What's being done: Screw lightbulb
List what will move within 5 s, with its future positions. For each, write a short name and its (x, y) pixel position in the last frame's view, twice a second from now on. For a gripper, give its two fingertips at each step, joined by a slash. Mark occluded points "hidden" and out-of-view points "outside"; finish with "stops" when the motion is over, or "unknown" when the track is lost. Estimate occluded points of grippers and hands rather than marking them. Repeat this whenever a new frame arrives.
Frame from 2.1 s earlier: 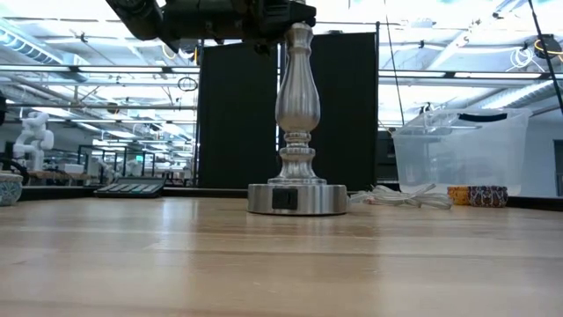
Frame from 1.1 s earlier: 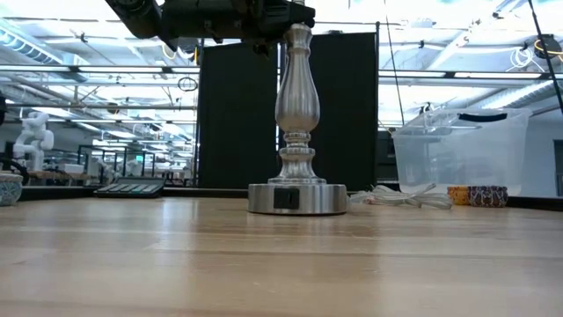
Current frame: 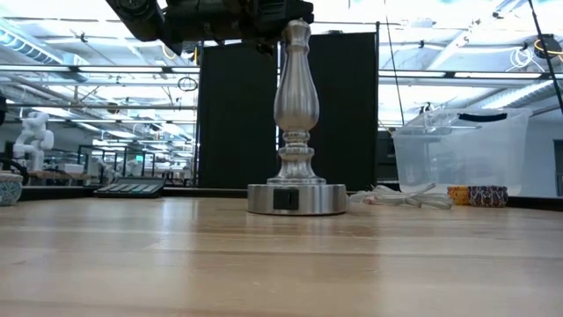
silver metal table lamp with cord: (296, 112) (292, 112) (287, 110) (274, 108) (261, 107) (258, 107) (262, 107) (277, 107) (286, 111) (293, 115) (297, 117)
robot's left gripper: (315, 13)/(312, 7) (312, 7)/(309, 1) outside outside outside outside outside outside (315, 20)/(314, 15) (314, 26)/(315, 21) (314, 26)/(315, 21)

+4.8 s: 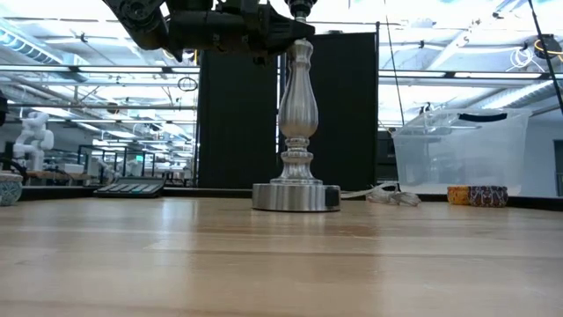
silver metal table lamp with cord: (297, 117) (297, 117) (297, 117) (297, 117) (297, 117) (298, 117) (300, 116) (303, 115) (308, 114) stops

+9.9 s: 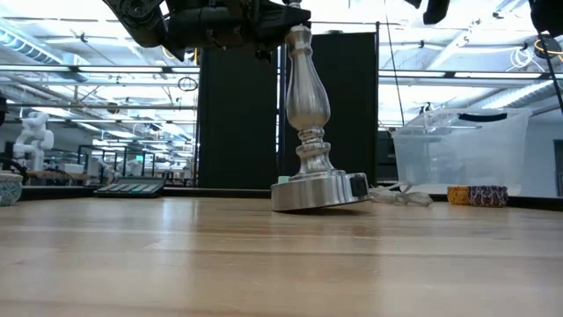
robot's left gripper: (313, 21)/(311, 15) (313, 25)/(312, 19) (313, 25)/(312, 19) (313, 25)/(312, 20) (313, 26)/(312, 20) (313, 26)/(312, 20) (313, 27)/(312, 22) (313, 26)/(311, 21) (312, 31)/(311, 25) (313, 34)/(312, 29) (324, 21)/(323, 17)

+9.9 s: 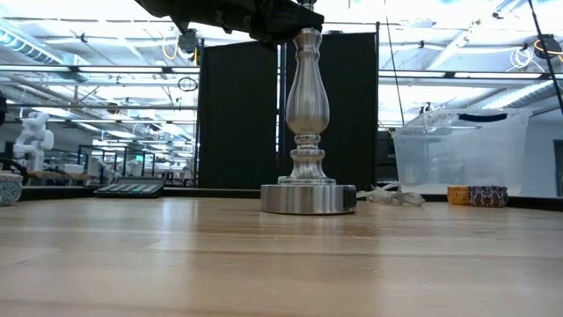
robot's left gripper: (322, 27)/(321, 22) (321, 20)/(319, 15) (319, 18)/(316, 13) (318, 18)/(315, 12) (317, 22)/(314, 17) stops

